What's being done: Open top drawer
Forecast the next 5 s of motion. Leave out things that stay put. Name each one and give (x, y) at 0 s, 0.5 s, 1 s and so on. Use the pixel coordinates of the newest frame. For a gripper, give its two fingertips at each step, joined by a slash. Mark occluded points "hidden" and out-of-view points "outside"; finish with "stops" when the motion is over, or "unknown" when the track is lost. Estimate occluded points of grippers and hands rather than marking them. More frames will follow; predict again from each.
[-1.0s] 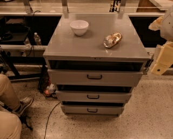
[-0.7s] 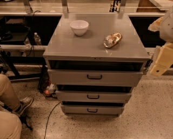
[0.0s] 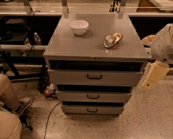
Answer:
gray top drawer: (95, 74) (95, 74) (95, 74) (95, 74) (95, 74) (95, 74) (95, 74) (95, 74) (95, 74) (95, 76) (95, 79)
robot gripper with yellow fingers: (141, 42)/(142, 87) (137, 49)/(138, 91) (132, 55)/(134, 96) (130, 61)/(133, 99) (130, 64)/(133, 99) (128, 66)/(130, 97) (125, 64)/(126, 94) (120, 63)/(122, 91) (115, 66)/(117, 86) (118, 72)/(119, 85) (120, 80)/(120, 87)

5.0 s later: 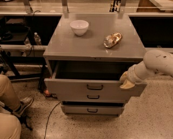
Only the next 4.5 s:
gray top drawer: (95, 79) (95, 81) (95, 82) stops
robot gripper with yellow fingers: (120, 80)/(120, 87) (122, 83)/(122, 89) (124, 86)/(124, 90) (127, 89)/(127, 92) (130, 94)/(131, 97) (133, 93)/(134, 95) (140, 84)/(140, 95) (149, 73)/(148, 97) (157, 61)/(156, 98) (163, 61)/(161, 97)

